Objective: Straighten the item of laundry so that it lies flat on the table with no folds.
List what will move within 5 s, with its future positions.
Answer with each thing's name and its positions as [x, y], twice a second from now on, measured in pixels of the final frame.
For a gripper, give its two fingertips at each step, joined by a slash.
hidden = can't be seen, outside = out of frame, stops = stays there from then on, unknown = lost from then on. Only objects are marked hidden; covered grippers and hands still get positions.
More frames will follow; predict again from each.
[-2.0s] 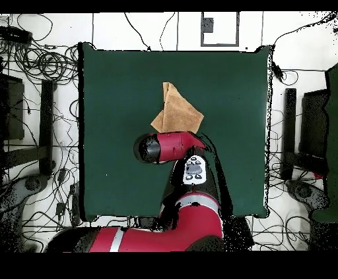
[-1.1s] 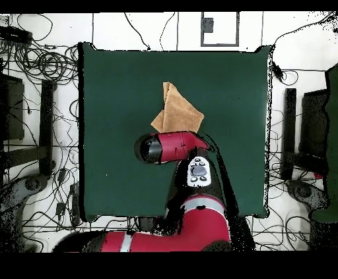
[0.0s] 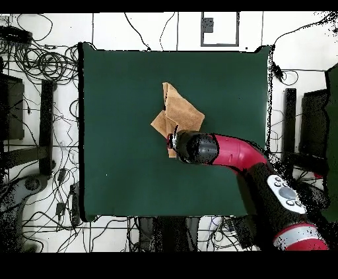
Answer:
orange towel: [178, 123] [180, 124] [190, 128] [194, 130] [195, 130] [203, 132] [216, 133] [226, 132] [228, 131] [228, 130] [231, 130]
robot gripper: [173, 143]/[173, 141] [189, 145]/[189, 143] [216, 147]/[216, 145] [221, 143]/[221, 141] [223, 143]/[223, 141] [233, 140]/[233, 138] [247, 138]/[247, 136] [257, 135]/[257, 133] [260, 132]/[260, 130] [258, 127]/[259, 125] [258, 128]/[260, 124]

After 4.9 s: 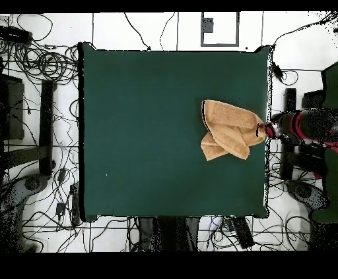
robot gripper: [259, 127]/[260, 124] [255, 129]/[260, 123] [255, 131]/[260, 125] [245, 132]/[250, 126] [236, 134]/[242, 127] [235, 138]/[241, 132] [237, 144]/[243, 137] [237, 148]/[243, 141] [235, 148]/[240, 142] [230, 151]/[236, 144] [229, 151]/[235, 145]

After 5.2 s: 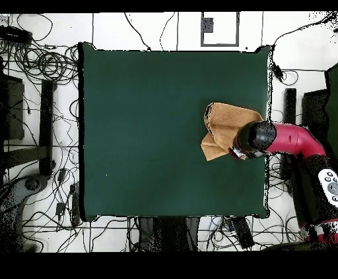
robot gripper: [229, 151]/[235, 145] [229, 151]/[235, 144] [229, 151]/[235, 144] [231, 152]/[237, 146] [242, 158]/[248, 152] [249, 165]/[255, 158] [250, 168]/[256, 161] [246, 162]/[250, 156] [242, 160]/[246, 154] [240, 158]/[245, 152] [240, 158]/[244, 151]

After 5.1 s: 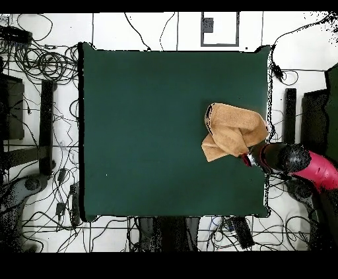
orange towel: [233, 131] [233, 131] [233, 131] [233, 131] [233, 131] [233, 131] [233, 130] [231, 130] [229, 128] [225, 123] [217, 116]
robot gripper: [239, 157]/[244, 151] [239, 157]/[243, 151] [239, 156]/[243, 150] [238, 155]/[243, 149] [237, 154]/[242, 148] [236, 153]/[241, 148] [236, 152]/[240, 148] [238, 151]/[239, 149] [236, 150]/[237, 147] [227, 146]/[229, 144] [211, 139]/[212, 137]

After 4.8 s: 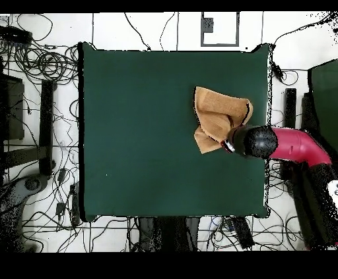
orange towel: [221, 119] [216, 116] [213, 118] [213, 118] [209, 120] [198, 124] [194, 125] [191, 126] [181, 127] [175, 128] [171, 131]
robot gripper: [220, 144]/[222, 142] [206, 138]/[208, 136] [200, 137]/[201, 135] [199, 138]/[201, 136] [193, 138]/[194, 136] [176, 138]/[177, 136] [165, 139]/[166, 137] [161, 141]/[163, 138] [149, 141]/[151, 139] [140, 143]/[141, 141] [135, 146]/[136, 144]

